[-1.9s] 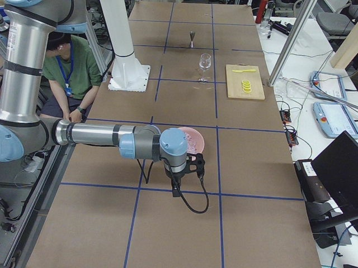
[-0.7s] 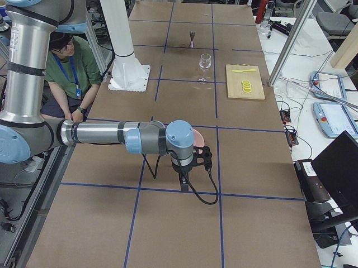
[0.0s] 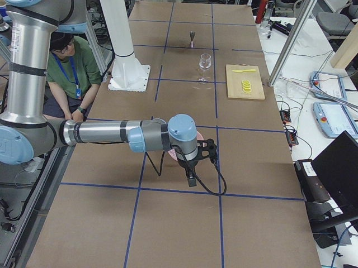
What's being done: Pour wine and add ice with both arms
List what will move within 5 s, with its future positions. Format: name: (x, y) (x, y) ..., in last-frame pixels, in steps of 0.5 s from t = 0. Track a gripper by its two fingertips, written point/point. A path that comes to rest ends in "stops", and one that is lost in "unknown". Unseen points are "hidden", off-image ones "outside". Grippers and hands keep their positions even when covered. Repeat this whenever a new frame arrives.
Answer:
robot's left gripper: outside outside outside (212, 5)/(207, 9) (207, 10)/(203, 14) (199, 18)/(196, 23) (194, 26)/(191, 31) (193, 31)/(190, 37) (192, 35)/(190, 41) (192, 37)/(190, 43) (192, 39)/(190, 45)

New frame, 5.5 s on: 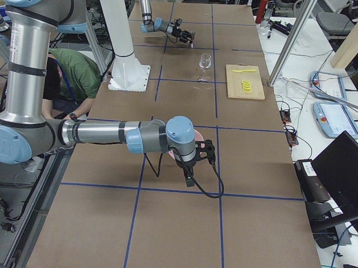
steel jigger: (192, 40) (192, 40) (192, 39) (192, 37) (192, 36) (193, 33) (194, 32) (196, 34) (199, 37) (202, 40) (203, 43)
robot's left gripper: (193, 40)/(192, 44) (193, 41)/(193, 44) (193, 41)/(193, 43) (193, 41)/(193, 42) (194, 38)/(193, 39) (195, 34)/(194, 36) (196, 34)/(194, 36) (196, 40)/(193, 40) (199, 41)/(196, 42) (203, 45)/(200, 46) (206, 47)/(204, 48)

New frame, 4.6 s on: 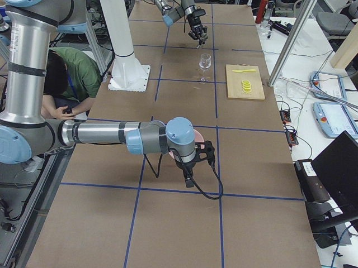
robot's left gripper: (203, 46)/(201, 47) (207, 48)/(204, 49) (205, 51)/(203, 52) (204, 53)/(201, 54) (203, 54)/(201, 55) (203, 52)/(200, 53) (202, 51)/(200, 53) (202, 50)/(199, 52) (203, 48)/(200, 50) (204, 47)/(201, 48) (207, 46)/(204, 47)

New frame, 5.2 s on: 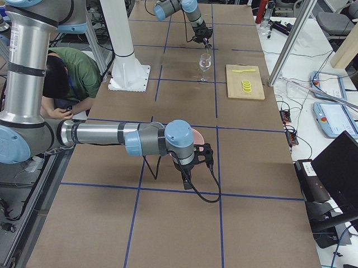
steel jigger: (207, 43) (207, 41) (206, 38) (206, 35) (208, 30) (209, 25) (210, 19) (208, 19) (201, 30) (196, 36) (194, 38)
robot's left gripper: (207, 45)/(205, 47) (209, 45)/(206, 46) (209, 42)/(206, 43) (212, 36)/(209, 38) (216, 32)/(213, 34) (211, 28)/(210, 29) (212, 19)/(211, 20) (206, 29)/(205, 30) (201, 36)/(201, 37) (197, 39)/(197, 40) (195, 41)/(194, 42)

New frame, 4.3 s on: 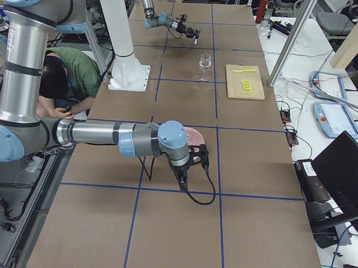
robot's left gripper: (198, 38)/(198, 39) (195, 40)/(195, 41) (194, 42)/(194, 43) (193, 42)/(193, 43) (193, 42)/(193, 44) (193, 41)/(192, 45) (193, 36)/(191, 41) (193, 30)/(190, 34) (197, 25)/(193, 30) (206, 20)/(201, 26) (214, 4)/(208, 11)

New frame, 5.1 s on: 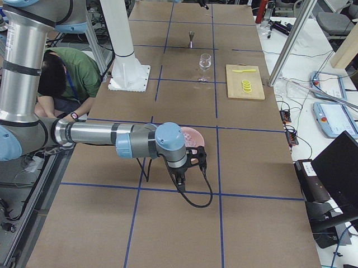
robot's left gripper: (215, 0)/(209, 8) outside/(210, 4) outside/(202, 3) outside/(195, 4) stops
robot's right gripper: (181, 168)/(183, 189) (181, 169)/(182, 189) (181, 168)/(182, 188) (184, 156)/(185, 176) (187, 138)/(186, 157) (187, 130)/(186, 145) (184, 129)/(183, 144) (184, 133)/(184, 143) (186, 134)/(187, 144) (185, 137)/(186, 145) (183, 138)/(184, 145)

